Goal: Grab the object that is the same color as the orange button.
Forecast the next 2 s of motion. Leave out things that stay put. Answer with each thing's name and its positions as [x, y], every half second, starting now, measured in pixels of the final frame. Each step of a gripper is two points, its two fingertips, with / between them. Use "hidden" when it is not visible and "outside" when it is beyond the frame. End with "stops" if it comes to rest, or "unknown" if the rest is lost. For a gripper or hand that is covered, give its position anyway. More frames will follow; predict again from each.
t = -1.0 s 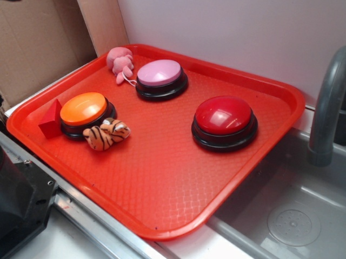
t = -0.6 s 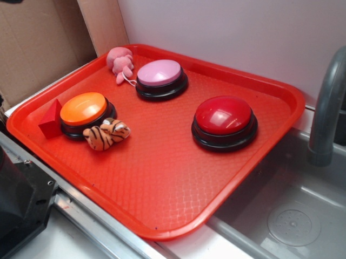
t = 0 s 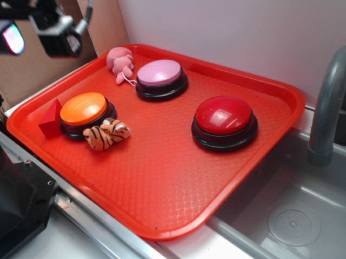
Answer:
orange striped plush tiger: [106, 134] [106, 134] [99, 135] [97, 115] [95, 94]
robot's right gripper: [24, 56]/[69, 56] [69, 120]/[113, 121] [84, 135]/[126, 134] [90, 144]/[128, 143] [97, 126]/[122, 124]

